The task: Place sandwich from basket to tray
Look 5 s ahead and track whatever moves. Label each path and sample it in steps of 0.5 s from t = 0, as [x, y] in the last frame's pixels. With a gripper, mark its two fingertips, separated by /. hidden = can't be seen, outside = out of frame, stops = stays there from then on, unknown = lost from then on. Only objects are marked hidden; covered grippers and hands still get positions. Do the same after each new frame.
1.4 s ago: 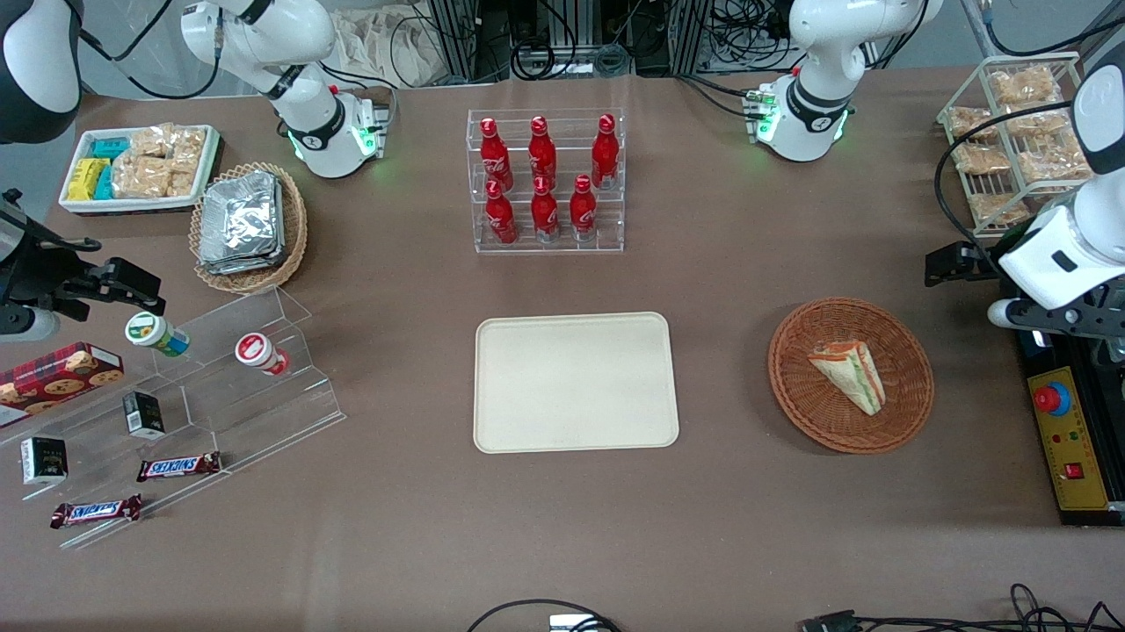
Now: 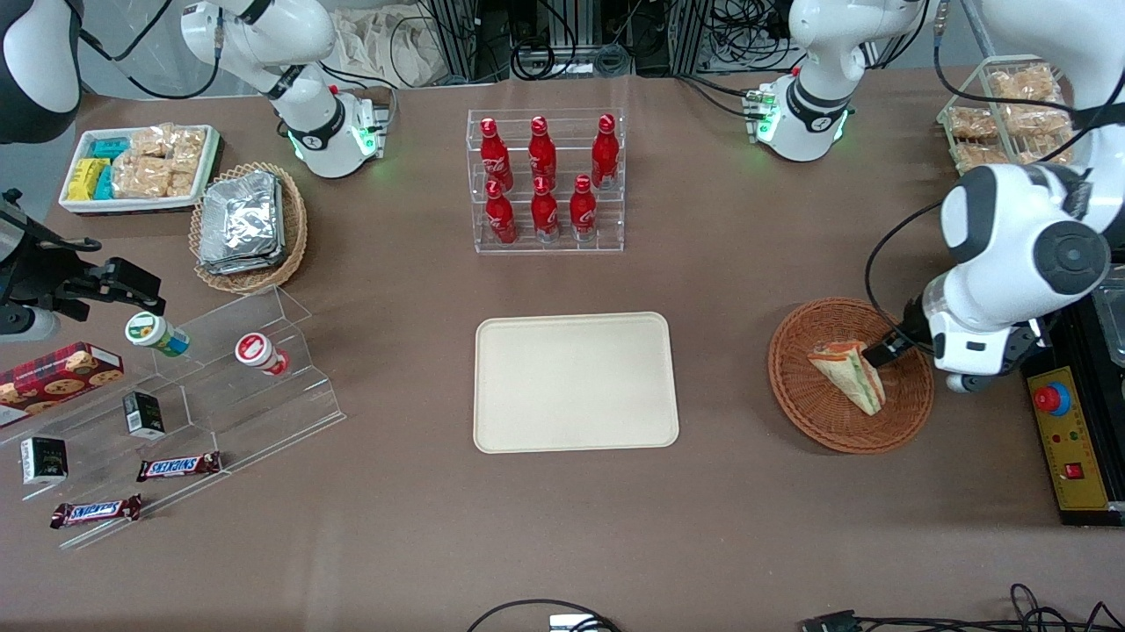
wrapped triangular sandwich: [851, 374] [851, 374] [851, 377] [853, 377] [847, 366] [812, 358] hidden hidden hidden [636, 386] [636, 386]
gripper: [869, 354]/[908, 322] [849, 359]/[883, 328] [835, 376]/[865, 346] [844, 378]/[856, 366] [860, 352]/[868, 346] [765, 343]/[775, 339] [656, 352]/[665, 352] [637, 367]/[647, 366] [619, 375]/[661, 373] [670, 361]/[725, 354] [744, 289]/[801, 279]

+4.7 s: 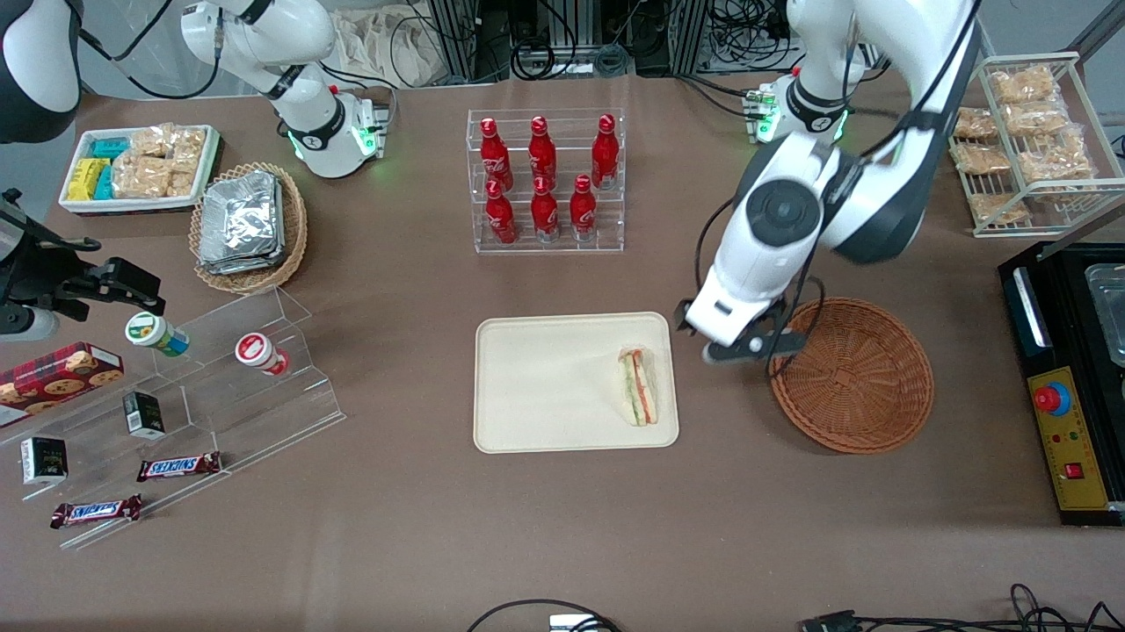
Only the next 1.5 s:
gripper: [694, 331]/[750, 323] [787, 279]/[846, 269] [877, 269]/[940, 260] [883, 258]/[948, 248]

